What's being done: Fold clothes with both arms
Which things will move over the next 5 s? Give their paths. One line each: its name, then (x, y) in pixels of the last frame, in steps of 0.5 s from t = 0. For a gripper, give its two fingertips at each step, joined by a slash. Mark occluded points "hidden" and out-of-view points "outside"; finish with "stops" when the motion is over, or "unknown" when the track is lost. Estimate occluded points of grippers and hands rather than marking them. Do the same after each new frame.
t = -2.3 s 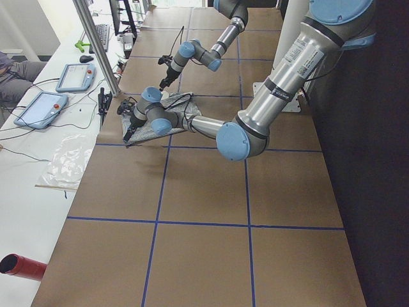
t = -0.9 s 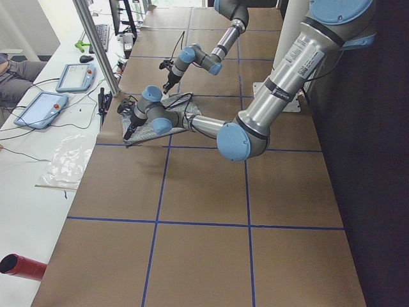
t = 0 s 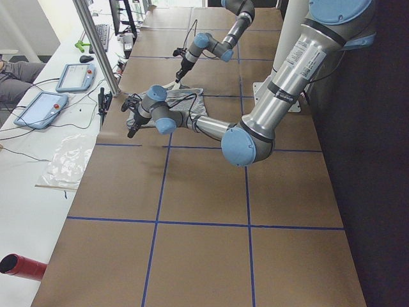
striped shirt: (169, 107) (177, 101) (180, 98) stops
robot's right gripper: (177, 82)/(177, 82) (189, 77)/(189, 77) (191, 74)/(192, 74) (192, 74)/(194, 72) (194, 69)/(197, 63) (192, 68)/(196, 63) (193, 69)/(195, 63) (201, 74)/(199, 65) (210, 81)/(205, 70) (214, 85)/(208, 77) (216, 87)/(211, 80)

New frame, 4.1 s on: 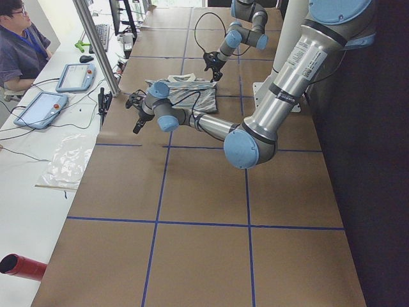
robot's right gripper: (211, 83)/(206, 72) (215, 86)/(209, 78) (216, 87)/(211, 80) (215, 87)/(212, 82) (215, 87)/(212, 83) (213, 84)/(213, 84) (212, 80)/(212, 79) (214, 75)/(214, 74) (215, 74)/(215, 74) (212, 74)/(208, 67) (205, 75)/(201, 68)

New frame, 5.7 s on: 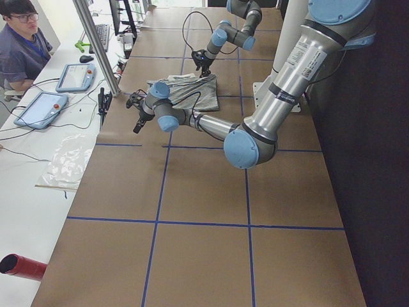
robot's right gripper: (201, 78)/(197, 71) (195, 84)/(193, 79) (195, 84)/(193, 80) (194, 81)/(194, 81) (191, 72)/(191, 72) (190, 67)/(188, 63) (190, 62)/(186, 50) (190, 61)/(186, 49) (189, 61)/(184, 49) (188, 63)/(183, 51) (178, 75)/(173, 63)

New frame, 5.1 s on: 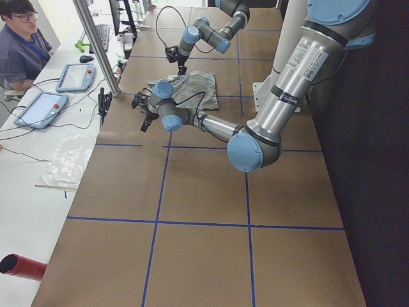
robot's left gripper: (145, 130)/(152, 118) (148, 130)/(154, 117) (149, 130)/(155, 117) (150, 130)/(156, 117) (151, 130)/(157, 117) (152, 128)/(157, 115) (152, 128)/(157, 115) (153, 125)/(158, 112) (163, 113)/(168, 99) (188, 106)/(189, 91) (204, 104)/(202, 95)
robot's right gripper: (175, 78)/(171, 66) (171, 78)/(167, 69) (172, 79)/(170, 72) (175, 80)/(173, 76) (174, 79)/(174, 79) (173, 74)/(173, 74) (176, 68)/(176, 68) (174, 69)/(171, 62) (180, 59)/(179, 51) (195, 54)/(197, 52) (201, 56)/(206, 57)

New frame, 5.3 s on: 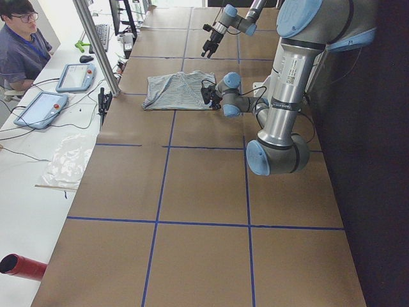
robot's left gripper: (211, 107)/(208, 99) (217, 109)/(214, 101) (218, 110)/(215, 102) (219, 110)/(216, 102) (220, 109)/(218, 102) (219, 107)/(218, 102) (218, 109)/(216, 101) (218, 109)/(216, 103) (216, 107)/(216, 106) stops
robot's right gripper: (202, 57)/(207, 58) (202, 57)/(207, 58) (202, 57)/(207, 58) (202, 57)/(207, 58) (202, 57)/(207, 58) (202, 57)/(207, 58) (201, 57)/(207, 58) (201, 57)/(207, 58) (202, 57)/(207, 58) (204, 64)/(211, 64) (210, 76)/(216, 72)

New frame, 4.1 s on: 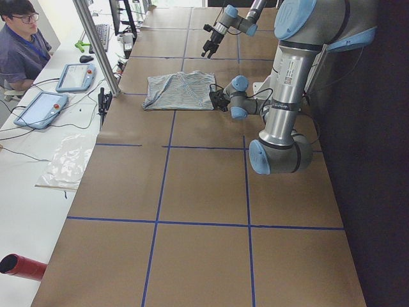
robot's left gripper: (216, 107)/(216, 106) (216, 106)/(216, 106) (216, 105)/(215, 104) (213, 100)/(213, 100) stops
robot's right gripper: (202, 57)/(208, 59) (206, 68)/(213, 67) (210, 77)/(217, 73) (206, 78)/(213, 74) (199, 81)/(206, 77) (202, 84)/(209, 79) (203, 85)/(210, 80) stops

